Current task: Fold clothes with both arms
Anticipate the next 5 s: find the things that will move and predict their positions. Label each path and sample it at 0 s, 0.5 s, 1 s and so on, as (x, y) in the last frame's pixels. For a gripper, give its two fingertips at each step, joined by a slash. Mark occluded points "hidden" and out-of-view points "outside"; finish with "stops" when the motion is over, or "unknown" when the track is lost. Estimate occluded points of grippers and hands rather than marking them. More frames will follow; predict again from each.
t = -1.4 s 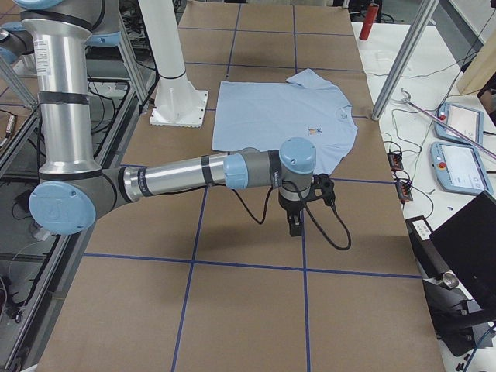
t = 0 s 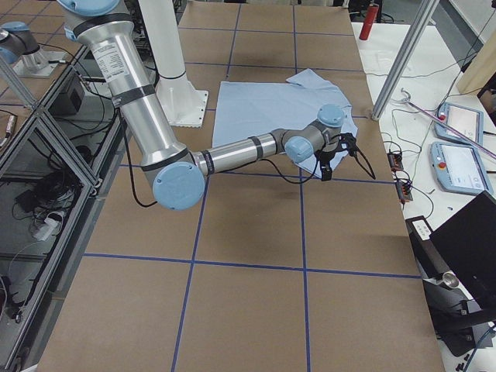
robot's right gripper: (318, 161)/(323, 180) (326, 165)/(332, 182) (325, 166)/(331, 183) (322, 166)/(328, 182) (323, 167)/(328, 182) (323, 171)/(327, 182) (325, 176)/(325, 177) (327, 168)/(327, 168) (319, 137)/(319, 137) (323, 125)/(323, 125) (328, 124)/(328, 125)

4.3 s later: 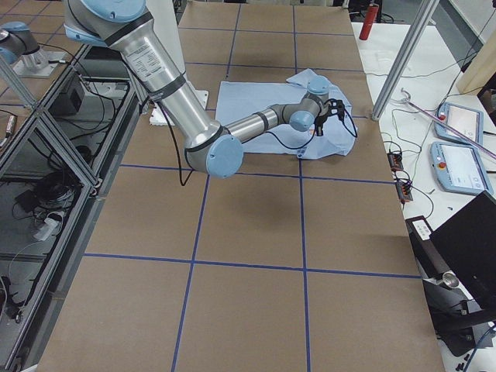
robot's left gripper: outside/(301, 4) outside/(301, 4) outside/(304, 4) (318, 3)/(313, 9) (313, 20)/(312, 26) (308, 39)/(309, 45) (308, 51)/(310, 57) (309, 58)/(313, 65) (308, 64)/(311, 71) stops
robot's right gripper: (319, 127)/(319, 127) (327, 125)/(327, 125) (328, 120)/(329, 126) (325, 114)/(326, 128) (312, 114)/(313, 129) (301, 116)/(305, 130) stops

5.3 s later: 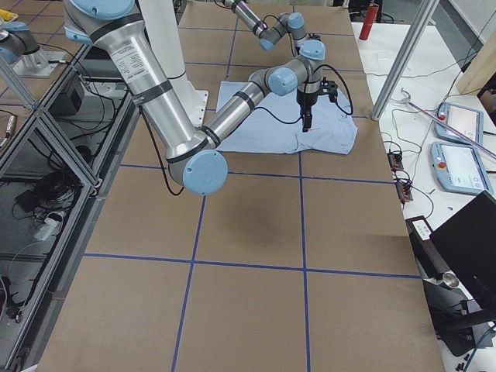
robot's left gripper: (307, 69)/(309, 74) (309, 72)/(309, 72) (312, 73)/(312, 74) (313, 90)/(313, 90) (310, 97)/(313, 101) (311, 87)/(316, 94) (298, 71)/(300, 78) (286, 59)/(286, 65) (278, 50)/(276, 56) (275, 47)/(273, 53) (275, 47)/(273, 53)
robot's right gripper: (302, 116)/(305, 132) (302, 117)/(305, 133) (302, 120)/(305, 135) (302, 120)/(305, 135) (302, 119)/(304, 135) (302, 120)/(304, 135) (291, 124)/(292, 140) (266, 136)/(266, 154) (236, 139)/(234, 156) (222, 135)/(218, 151) (225, 134)/(222, 149)

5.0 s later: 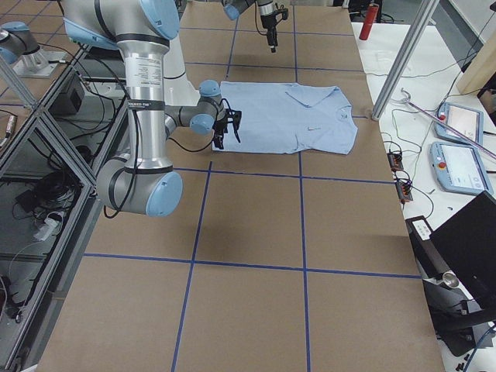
robot's left gripper: (275, 47)/(273, 53) (275, 47)/(273, 53) (275, 47)/(273, 53) (275, 47)/(273, 53) (275, 47)/(273, 53) (275, 47)/(273, 53) (275, 47)/(273, 53) (275, 48)/(273, 54) (261, 58)/(262, 63) (233, 74)/(235, 81) (223, 77)/(226, 85)
robot's right gripper: (225, 134)/(222, 149) (225, 136)/(221, 151) (225, 140)/(221, 152) (224, 144)/(222, 151) (223, 144)/(221, 150) (221, 146)/(218, 154) (219, 147)/(218, 152) (219, 147)/(218, 148) (220, 141)/(220, 141) (223, 140)/(223, 140) (224, 139)/(224, 139)

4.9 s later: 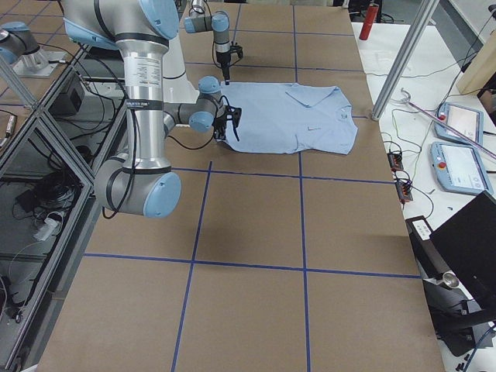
light blue t-shirt: (285, 117) (285, 117) (285, 117) (285, 117) (285, 117) (285, 117) (285, 116) (285, 116) (280, 116) (271, 116) (265, 116)
robot's left gripper: (224, 77)/(226, 85) (223, 79)/(225, 87) (223, 80)/(225, 88) (224, 82)/(225, 87) (223, 81)/(225, 86) (224, 82)/(224, 86) (223, 84)/(224, 85) (222, 81)/(222, 82) (220, 77)/(220, 77) (218, 70)/(218, 70) (206, 62)/(206, 62)
robot's right gripper: (224, 139)/(224, 139) (225, 138)/(224, 139) (225, 139)/(225, 139) (226, 139)/(225, 139) (226, 140)/(226, 140) (226, 140)/(226, 141) (226, 141)/(226, 141) (226, 141)/(226, 142) (222, 137)/(222, 137) (206, 131)/(206, 131) (189, 122)/(188, 122)

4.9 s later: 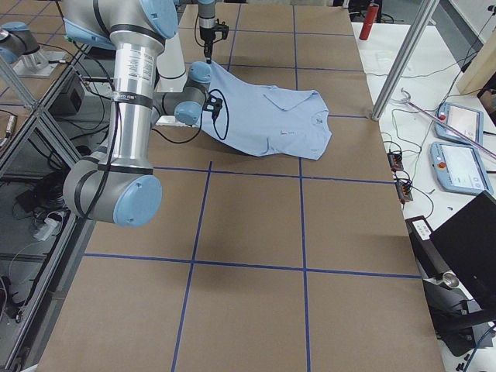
light blue t-shirt: (264, 116) (267, 117) (270, 118) (273, 119) (278, 118) (283, 118) (287, 118) stops
robot's left gripper: (210, 64)/(210, 64) (206, 61)/(206, 62) (232, 58)/(232, 58) (250, 59)/(250, 59) (270, 58)/(270, 58) (292, 64)/(292, 64) (303, 73)/(303, 73) (306, 75)/(307, 75) (307, 77)/(307, 77) (306, 73)/(308, 79) (305, 68)/(308, 76)
robot's right gripper: (192, 124)/(191, 124) (198, 122)/(198, 122) (230, 122)/(230, 122) (260, 121)/(260, 121) (285, 120)/(285, 120) (301, 129)/(301, 129) (309, 136)/(308, 137) (310, 137)/(310, 137) (307, 136)/(307, 136) (310, 132)/(306, 142) (302, 128)/(296, 144)

